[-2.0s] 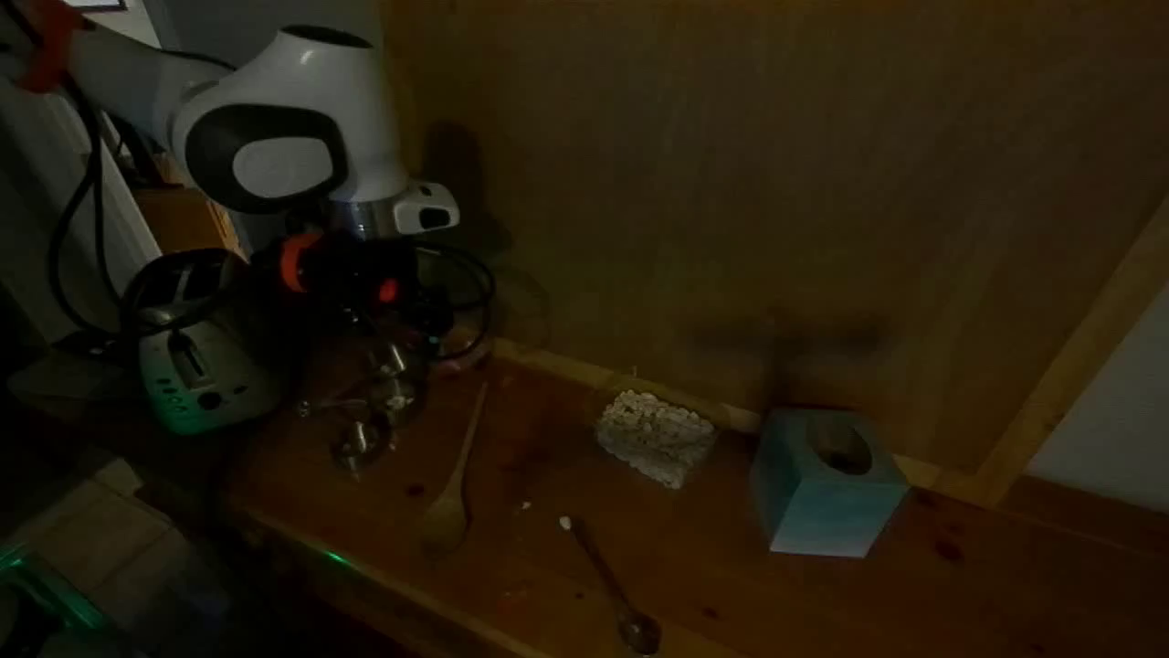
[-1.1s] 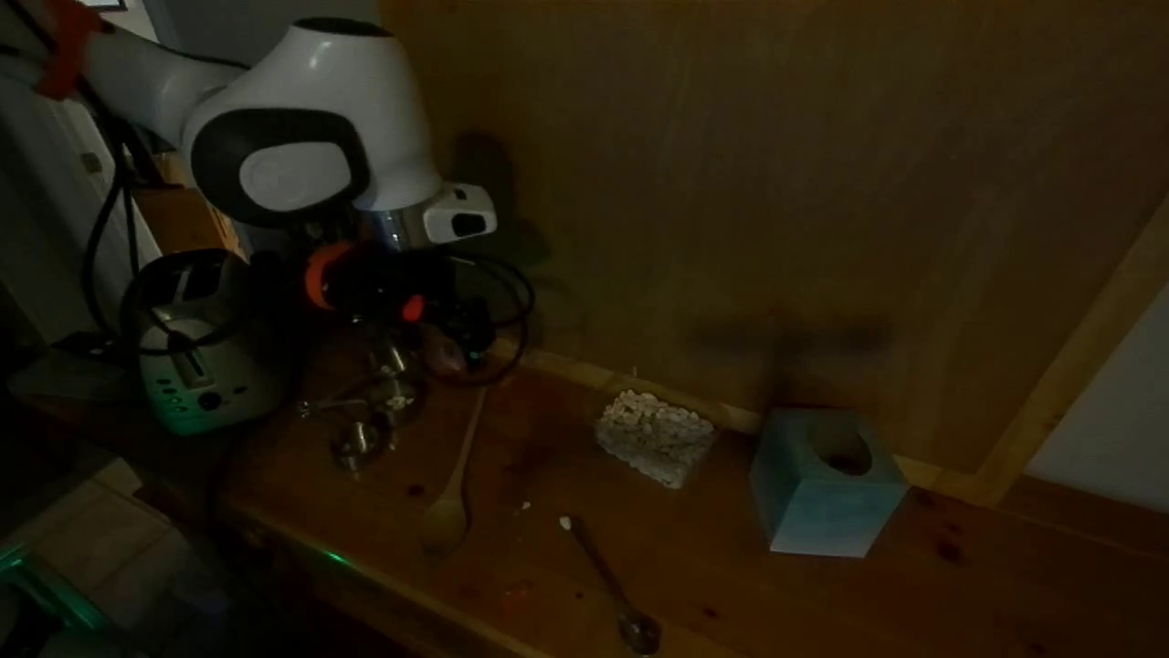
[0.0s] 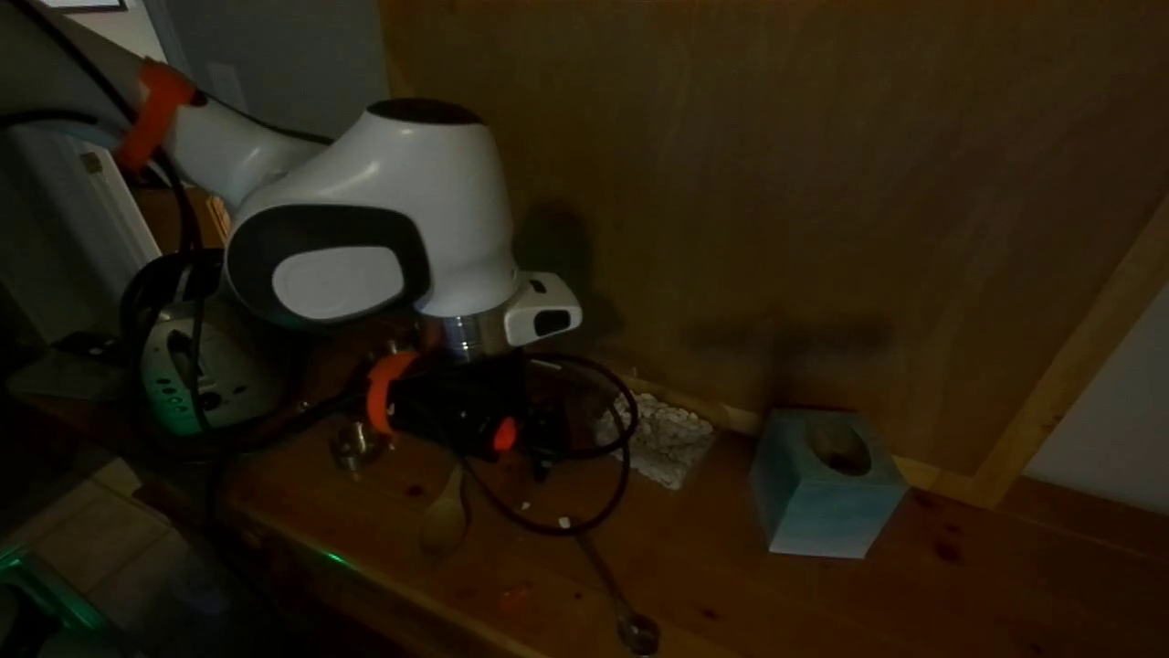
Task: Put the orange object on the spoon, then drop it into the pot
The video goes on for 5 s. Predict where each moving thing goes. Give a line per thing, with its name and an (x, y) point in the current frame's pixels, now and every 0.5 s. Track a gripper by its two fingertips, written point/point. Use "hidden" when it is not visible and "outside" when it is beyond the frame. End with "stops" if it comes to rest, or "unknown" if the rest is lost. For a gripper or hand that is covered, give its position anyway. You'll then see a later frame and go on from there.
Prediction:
gripper: (541, 476)/(472, 452) (542, 476)/(472, 452) (534, 497)/(465, 470) (535, 538)/(468, 508) (532, 580)/(485, 555) (525, 590)/(505, 579) (523, 580)/(522, 579) (528, 582)/(520, 577) (539, 589)/(510, 574) (528, 586)/(526, 585) (527, 584)/(525, 582)

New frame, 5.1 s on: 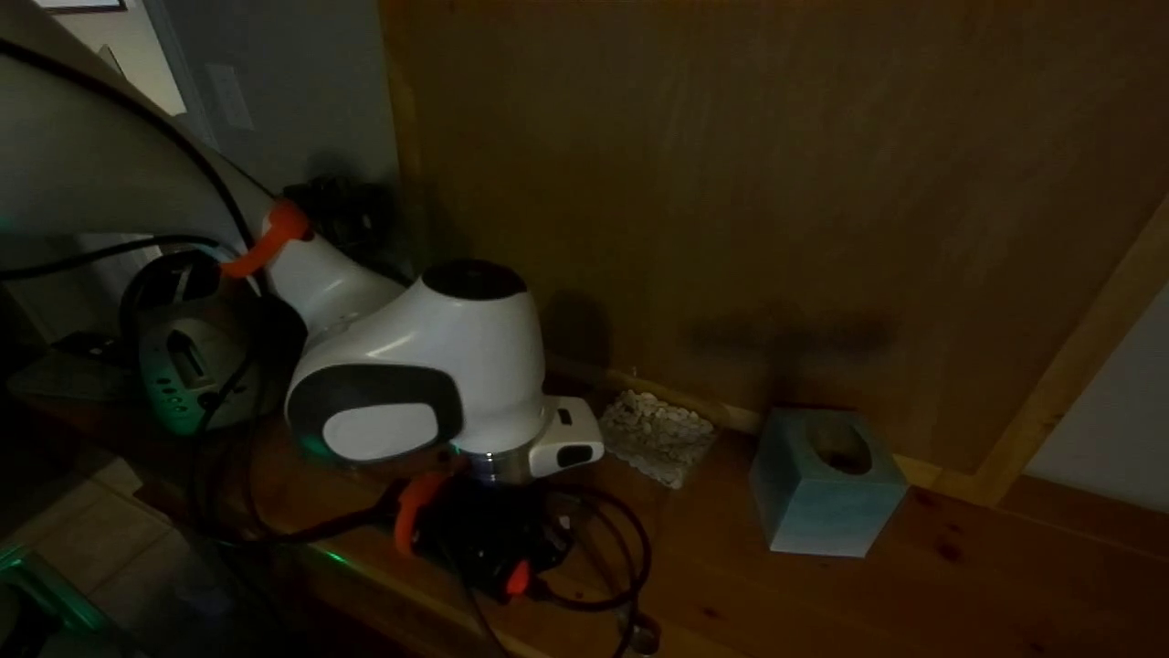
gripper: (523, 578)/(521, 577) (505, 554)/(502, 552) (488, 536)/(485, 535) (478, 534)/(475, 532) (489, 521)/(460, 506) (502, 518)/(468, 502) (514, 519)/(493, 510) (515, 528)/(494, 519) (507, 525)/(504, 523) (509, 519)/(507, 518) (476, 517)/(474, 516)

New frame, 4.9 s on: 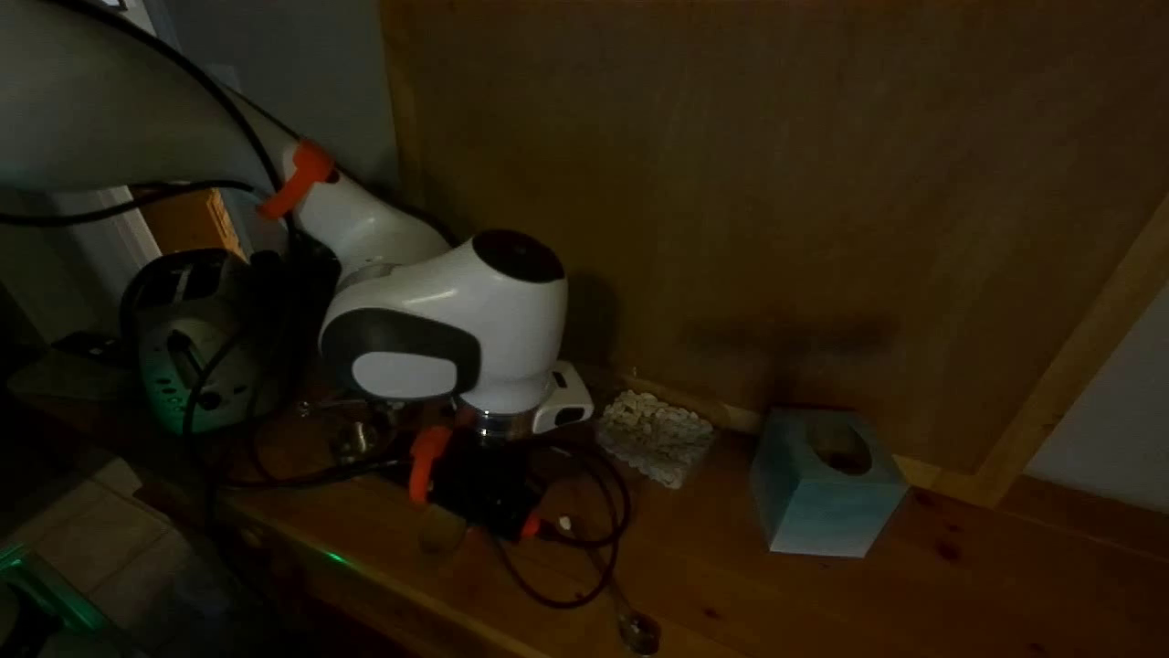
gripper: (485, 518)/(483, 516) (462, 513)/(459, 512) (447, 517)/(443, 515) (463, 520)/(427, 503) (481, 477)/(413, 455) (468, 449)/(400, 435) (459, 439)/(391, 429) (472, 417)/(406, 417) (478, 414)/(414, 414) (489, 414)/(431, 413) (485, 421)/(456, 420)

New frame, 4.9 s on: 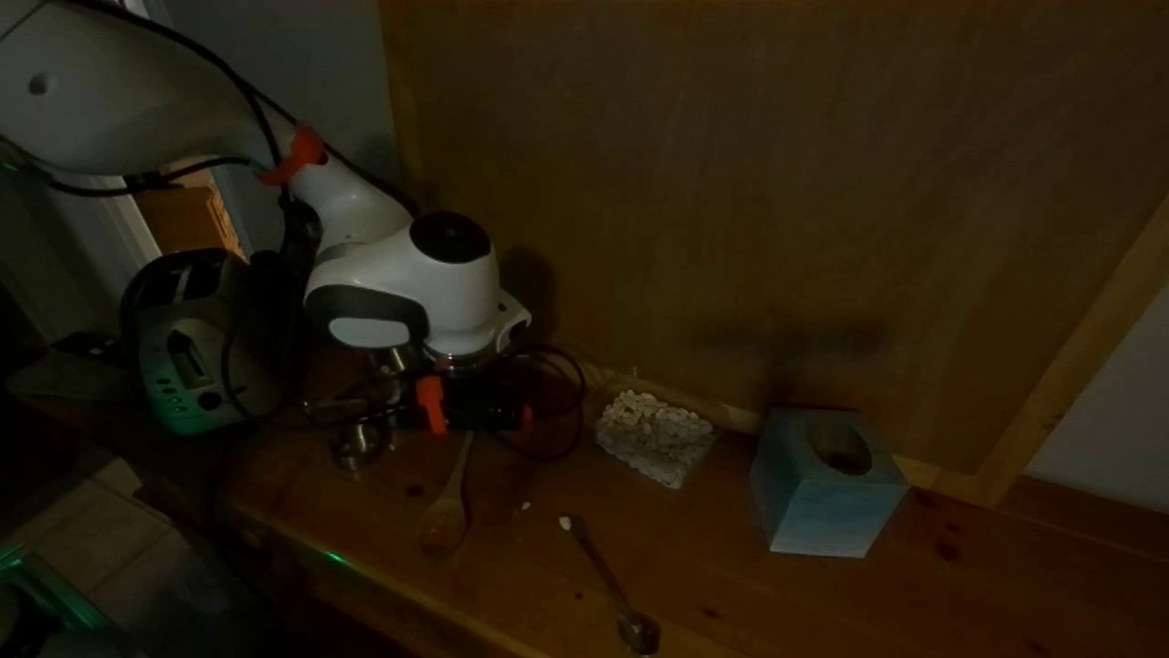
small orange object: (435, 537) (441, 537) (462, 537) (462, 537) (462, 537) (462, 537) (462, 537) (479, 539) (476, 534) (454, 508) (418, 479)
wooden spoon: (455, 483) (457, 483) (466, 484) (466, 484) (466, 484) (467, 484) (469, 484) (480, 484) (477, 479) (452, 451) (410, 424)
gripper: (485, 420)/(454, 419) (486, 424)/(461, 424) (480, 426)/(471, 426) (487, 427)/(464, 427) (504, 429)/(451, 428) (497, 436)/(466, 436) (495, 439)/(474, 439) (491, 440)/(482, 440) (488, 440)/(478, 440) (457, 417)/(447, 417) (412, 388)/(402, 389)

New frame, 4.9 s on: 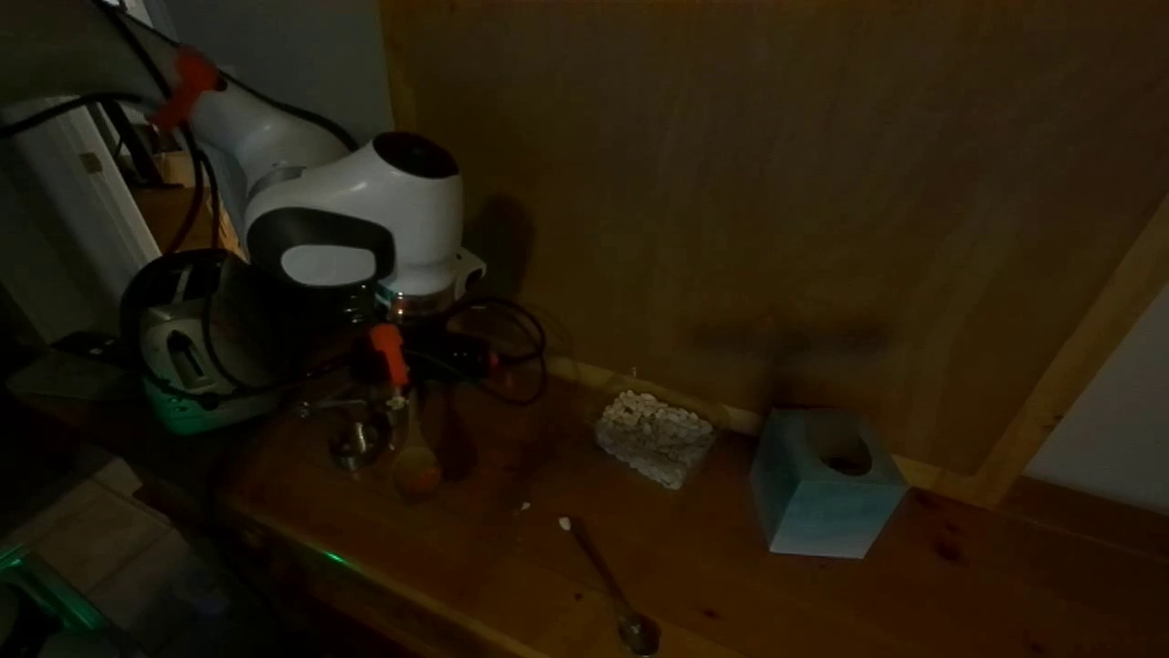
small orange object: (422, 483) (390, 456) (371, 448) (365, 443) (359, 438) (351, 431) stops
wooden spoon: (415, 428) (382, 403) (363, 397) (357, 393) (351, 389) (343, 384) stops
gripper: (418, 392)/(408, 392) (384, 368)/(373, 368) (366, 350)/(355, 350) (365, 351)/(355, 351) (354, 347)/(343, 347) (343, 333)/(332, 332) (339, 323)/(329, 323) (339, 322)/(329, 322) (335, 320)/(324, 320) (333, 316)/(322, 316) (342, 317)/(332, 316)

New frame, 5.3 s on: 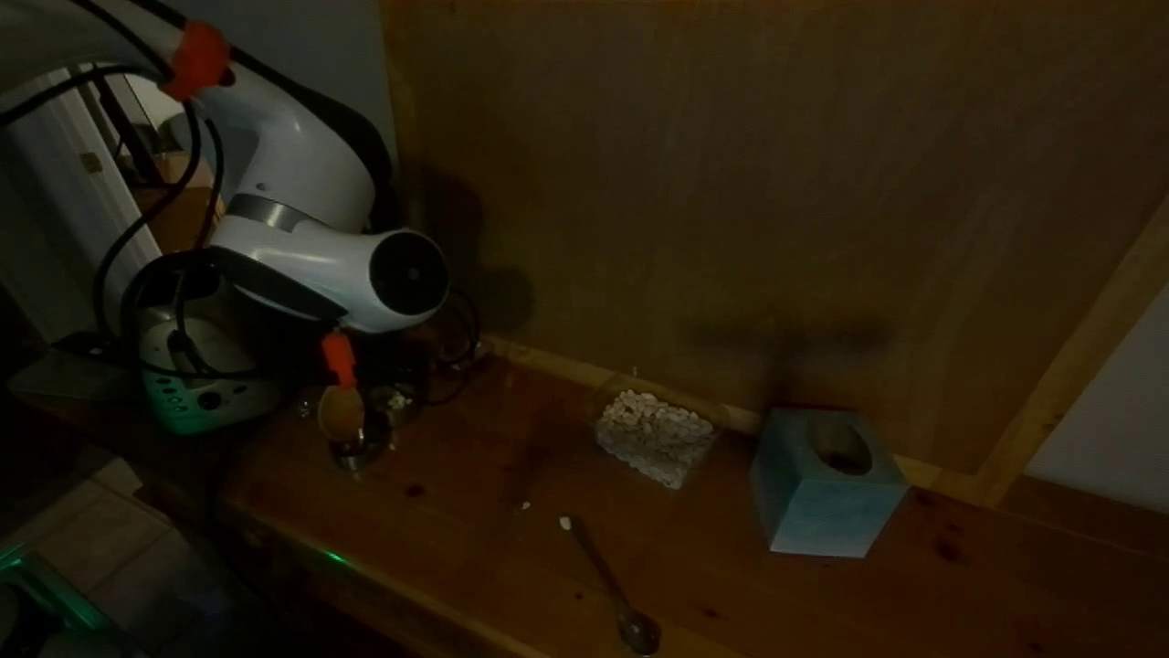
wooden spoon: (343, 380) (343, 380) (341, 380) (339, 374) (358, 367) (377, 370) (399, 411) (421, 451) (438, 483) (443, 491) (446, 493)
gripper: (342, 312)/(332, 312) (337, 307)/(327, 307) (334, 306)/(324, 306) (328, 299)/(317, 299) (334, 289)/(323, 289) (378, 315)/(367, 315) (430, 350)/(419, 349) (462, 406)/(453, 405) (473, 442)/(463, 440) (479, 454)/(470, 451) (488, 457)/(467, 452)

